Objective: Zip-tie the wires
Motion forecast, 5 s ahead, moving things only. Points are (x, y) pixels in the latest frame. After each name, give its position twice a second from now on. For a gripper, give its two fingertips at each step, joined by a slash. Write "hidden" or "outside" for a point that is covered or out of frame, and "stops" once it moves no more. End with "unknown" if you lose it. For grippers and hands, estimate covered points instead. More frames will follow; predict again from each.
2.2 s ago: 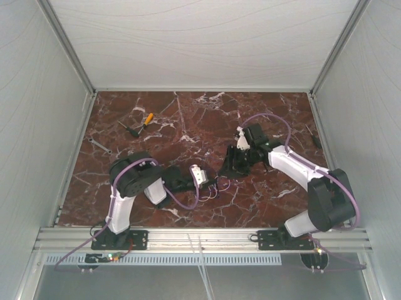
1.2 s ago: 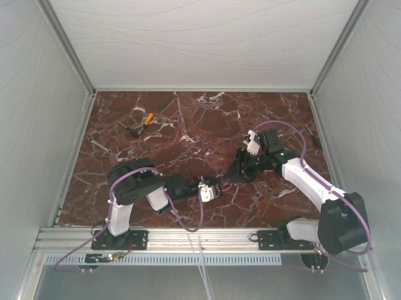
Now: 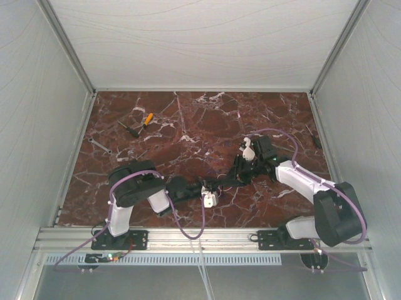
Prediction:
left gripper: (221, 181)/(221, 184) (218, 179)/(221, 188) (215, 177)/(221, 192) (221, 174)/(223, 190) (218, 187)/(219, 194) (221, 190)/(221, 194) (221, 190)/(221, 195) (222, 190)/(221, 195) (221, 189)/(221, 193) (218, 184)/(218, 189) (217, 183)/(217, 187)
right gripper: (222, 181)/(226, 184) (223, 184)/(226, 186) (224, 187)/(227, 189) (222, 190)/(225, 192) (222, 193)/(225, 195) (221, 194)/(224, 197) (221, 194)/(224, 197) (221, 194)/(224, 197) (221, 194)/(224, 197) (221, 194)/(224, 196) (220, 189)/(223, 192)

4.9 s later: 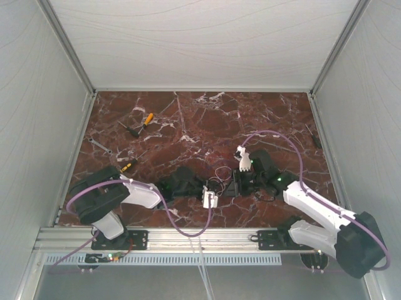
left gripper: (217, 183)/(217, 187) (218, 183)/(217, 187) (217, 183)/(215, 190) (213, 182)/(210, 193) (206, 184)/(204, 193) (185, 180)/(185, 186) (163, 176)/(165, 181) (156, 177)/(158, 182) stops
right gripper: (221, 193)/(224, 195) (221, 183)/(223, 186) (225, 182)/(227, 185) (225, 184)/(228, 186) (221, 185)/(225, 188) (214, 192)/(219, 191) (210, 199)/(215, 197) (209, 203)/(214, 200) (208, 204)/(212, 202) (207, 204)/(211, 201) (210, 200)/(214, 197)

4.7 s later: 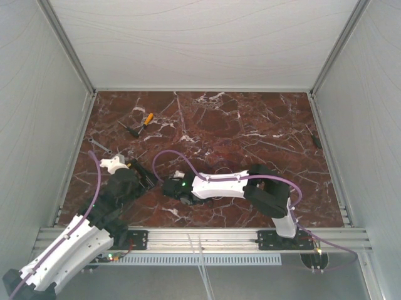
bundle of colored wires: (217, 181) (217, 181) (219, 179) (223, 177) (226, 177) (229, 176) (230, 177) (233, 178) stops
black zip tie: hidden hidden (221, 181) (227, 178) (231, 178) (234, 179) (237, 179) (239, 180) (240, 181) stops
left gripper: (154, 177)/(157, 182) (156, 176)/(158, 180) (167, 174)/(168, 178) (193, 179)/(194, 182) (213, 179)/(214, 182) (234, 179)/(234, 182) (243, 179)/(244, 182) (244, 180)/(245, 183) (244, 182)/(245, 185) (243, 184)/(244, 187) (241, 188)/(241, 191)
right gripper: (207, 203)/(211, 201) (212, 197)/(216, 194) (221, 181)/(227, 180) (229, 176)/(234, 175) (234, 177)/(237, 177) (238, 178)/(241, 178) (241, 179)/(244, 179) (242, 180)/(245, 181) (242, 181)/(245, 182) stops

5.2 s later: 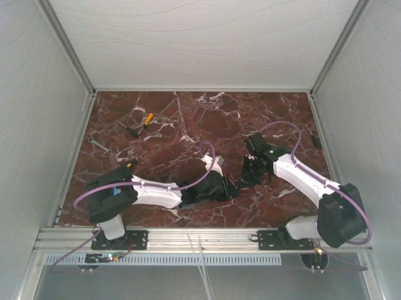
bundle of colored wires: (234, 180) (233, 180) (234, 178) (234, 176) (236, 174) (241, 164) (237, 152) (222, 127) (202, 105) (199, 131) (200, 131)
black zip tie: (238, 185) (234, 189) (231, 190) (228, 190) (227, 190) (239, 175) (230, 173) (220, 143) (205, 118) (202, 139) (203, 138)
left gripper: (239, 193)/(240, 194) (232, 198)/(233, 200) (226, 203)/(226, 205) (219, 207)/(219, 209) (214, 209)/(214, 211) (204, 217)/(204, 222) (205, 185)/(214, 208) (182, 169)/(194, 190) (157, 167)/(174, 184) stops
right gripper: (239, 184)/(242, 184) (237, 184)/(240, 184) (236, 182)/(239, 182) (236, 178)/(239, 178) (236, 175)/(239, 175) (241, 165)/(244, 165) (237, 153)/(240, 153) (224, 127)/(227, 127) (203, 106)/(207, 106) (199, 132)/(203, 131) (195, 129)/(214, 127)

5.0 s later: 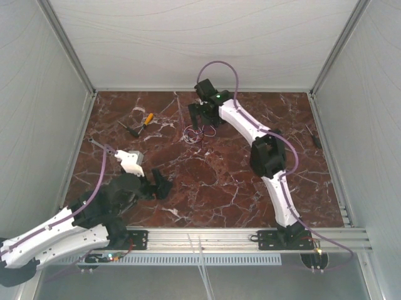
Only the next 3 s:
left gripper: (155, 169)/(172, 186) (155, 163)/(169, 177) (119, 146)/(156, 147) (98, 149)/(133, 146) (106, 146)/(143, 148) (111, 143)/(148, 145) (110, 142)/(148, 144)
right gripper: (195, 129)/(214, 126) (229, 141)/(248, 139) (245, 163)/(276, 160) (254, 172)/(287, 169) (257, 168)/(290, 168) (259, 159)/(292, 162) (259, 158)/(292, 161)

